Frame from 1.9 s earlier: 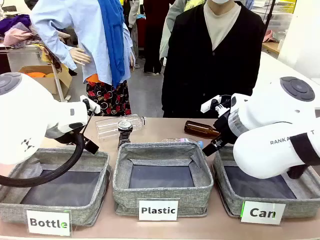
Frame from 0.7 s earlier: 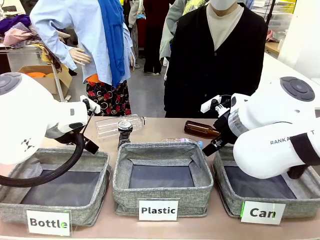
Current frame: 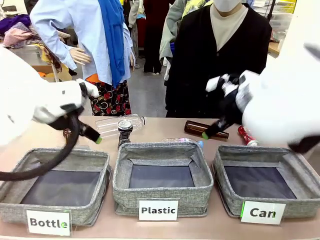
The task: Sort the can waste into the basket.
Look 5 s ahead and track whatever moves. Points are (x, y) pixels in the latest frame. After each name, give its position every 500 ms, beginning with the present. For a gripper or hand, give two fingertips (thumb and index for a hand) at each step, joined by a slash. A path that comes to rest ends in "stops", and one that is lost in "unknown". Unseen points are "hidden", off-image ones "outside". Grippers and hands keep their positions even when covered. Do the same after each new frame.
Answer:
brown glass bottle: (205, 130) (205, 130) (205, 130) (205, 130) (205, 130) (205, 130) (205, 131) (195, 114) (140, 123) (94, 158) (87, 171)
human hand: outside outside outside (173, 118)/(169, 119) (190, 113)/(186, 114) (204, 121)/(197, 125) (211, 131)/(201, 136) (202, 111)/(190, 119) (143, 114)/(134, 123) (105, 148)/(85, 156) (118, 144)/(101, 150)
robot's left gripper: (99, 140)/(81, 131) (45, 95)/(44, 102) outside (13, 84)/(22, 109) (19, 85)/(27, 111) stops
robot's right gripper: (223, 125)/(205, 134) (281, 104)/(272, 90) outside outside outside outside (276, 135)/(260, 118) (265, 139)/(245, 130) (318, 130)/(302, 112) outside outside

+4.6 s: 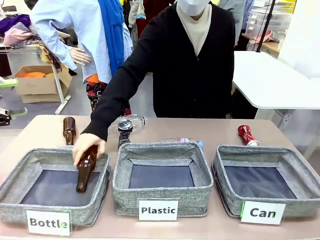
brown glass bottle: (86, 166) (87, 172) (87, 178) (88, 183) stops
crushed red can: (248, 136) (248, 136) (248, 136) (248, 136) (248, 136) (248, 136) (248, 136) (248, 136) (250, 137) (253, 130) (274, 132)
small plastic bottle with blue cap: (182, 145) (182, 145) (182, 145) (182, 145) (182, 145) (182, 145) (182, 145) (182, 145) (182, 145) (182, 145) (180, 136)
human hand: (99, 157)/(77, 164) (122, 141)/(107, 147) (146, 126)/(137, 130) (165, 115)/(161, 116) (167, 117)/(164, 119) (168, 118)/(165, 119) (168, 117)/(165, 119) (167, 116)/(163, 116) (178, 116)/(174, 117) (186, 140)/(178, 142) (185, 133)/(177, 136)
robot's right gripper: outside outside (289, 147)/(270, 135) (273, 138)/(250, 135) (274, 135)/(251, 133) (265, 133)/(244, 131) (256, 141)/(237, 140) (251, 143)/(242, 142) (250, 142)/(242, 141) (249, 139)/(249, 139) (274, 125)/(274, 125)

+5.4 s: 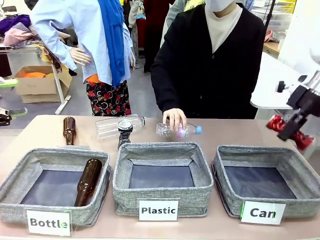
crushed red can: (290, 133) (289, 151) (280, 162) (272, 174) (263, 185) stops
small plastic bottle with blue cap: (178, 130) (173, 155) (169, 165) (165, 175) (162, 185) stops
large clear plastic bottle: (120, 126) (120, 126) (120, 126) (120, 126) (120, 126) (120, 126) (120, 126) (120, 126) (120, 126) (127, 110) (135, 95)
human hand: (185, 128)/(177, 131) (174, 157)/(166, 160) (170, 144)/(163, 147) (166, 131)/(161, 133) (162, 118)/(159, 119) (160, 118)/(157, 119) (155, 117)/(152, 117) (141, 109)/(137, 110) (134, 119)/(117, 116) (143, 106)/(124, 105) (152, 94)/(132, 94)
robot's left gripper: (17, 84)/(26, 110) (17, 84)/(26, 110) (17, 84)/(26, 110) (17, 84)/(26, 110) (17, 84)/(26, 110) (17, 84)/(26, 110) (17, 84)/(26, 110) (17, 84)/(26, 110) (17, 84)/(26, 110) (17, 84)/(26, 110) (28, 77)/(35, 102)
robot's right gripper: (278, 148)/(278, 148) (278, 164)/(278, 164) (279, 154)/(280, 169) (278, 156)/(279, 169) (279, 154)/(279, 169) (277, 147)/(266, 147) (268, 143)/(264, 124) (267, 142)/(260, 127) stops

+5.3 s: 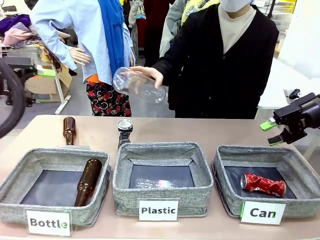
large clear plastic bottle: (139, 86) (153, 125) (162, 166) (165, 166) stops
human hand: (157, 87)/(137, 88) (172, 119)/(145, 118) (180, 151)/(147, 151) (188, 106)/(182, 107) (169, 113)/(164, 114) (156, 118)/(152, 119) (154, 117)/(150, 117) (140, 115)/(136, 116) (118, 116)/(110, 117) (91, 128)/(70, 128) (79, 131)/(61, 132)
robot's left gripper: (54, 76)/(51, 97) outside outside (65, 113)/(55, 128) (83, 113)/(71, 123) (88, 117)/(79, 122) (88, 134)/(88, 120) (89, 131)/(90, 113) (79, 121)/(77, 103) outside outside

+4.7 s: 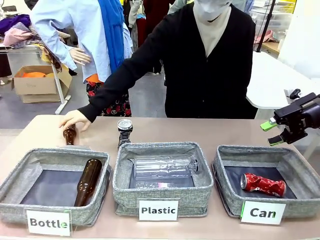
brown glass bottle: (70, 131) (68, 130) (58, 131) (60, 169) (56, 182) (52, 184) (55, 184) (57, 184) (57, 184) (57, 184) (53, 184)
human hand: (82, 130)/(62, 130) (77, 131)/(60, 133) (68, 132)/(49, 134) (70, 167)/(50, 175) (73, 154)/(61, 161) (108, 114)/(102, 115) (160, 113)/(157, 114) (178, 118)/(176, 119) (176, 118)/(172, 119) (176, 118)/(172, 119) outside
robot's left gripper: outside outside outside outside outside outside (8, 131)/(17, 104) (86, 136)/(93, 116) (100, 138)/(105, 120) (108, 139)/(111, 124) (113, 145)/(115, 131)

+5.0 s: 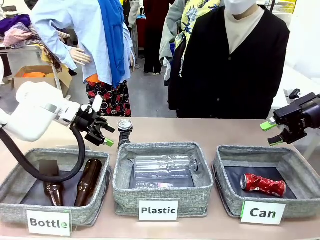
brown glass bottle: (53, 184) (42, 187) (43, 186) (45, 186) (48, 185) (52, 184) (57, 184) stops
crushed black can: (125, 135) (125, 135) (125, 135) (124, 135) (123, 134) (116, 122) (98, 114) (107, 118) (177, 109) (248, 131) (269, 147)
robot's left gripper: (113, 145)/(115, 131) (119, 147)/(122, 134) (123, 147)/(126, 134) (128, 143)/(129, 138) (130, 141)/(130, 138) (122, 124)/(123, 119) (99, 130)/(103, 122) (100, 128)/(104, 120) (154, 106)/(153, 100) (262, 139)/(258, 133) (277, 158)/(274, 151)
robot's right gripper: (268, 144)/(261, 129) (268, 144)/(261, 129) (268, 144)/(261, 129) (268, 144)/(261, 129) (268, 144)/(261, 129) (268, 144)/(261, 129) (268, 144)/(261, 129) (268, 144)/(261, 129) (287, 135)/(278, 120) outside outside

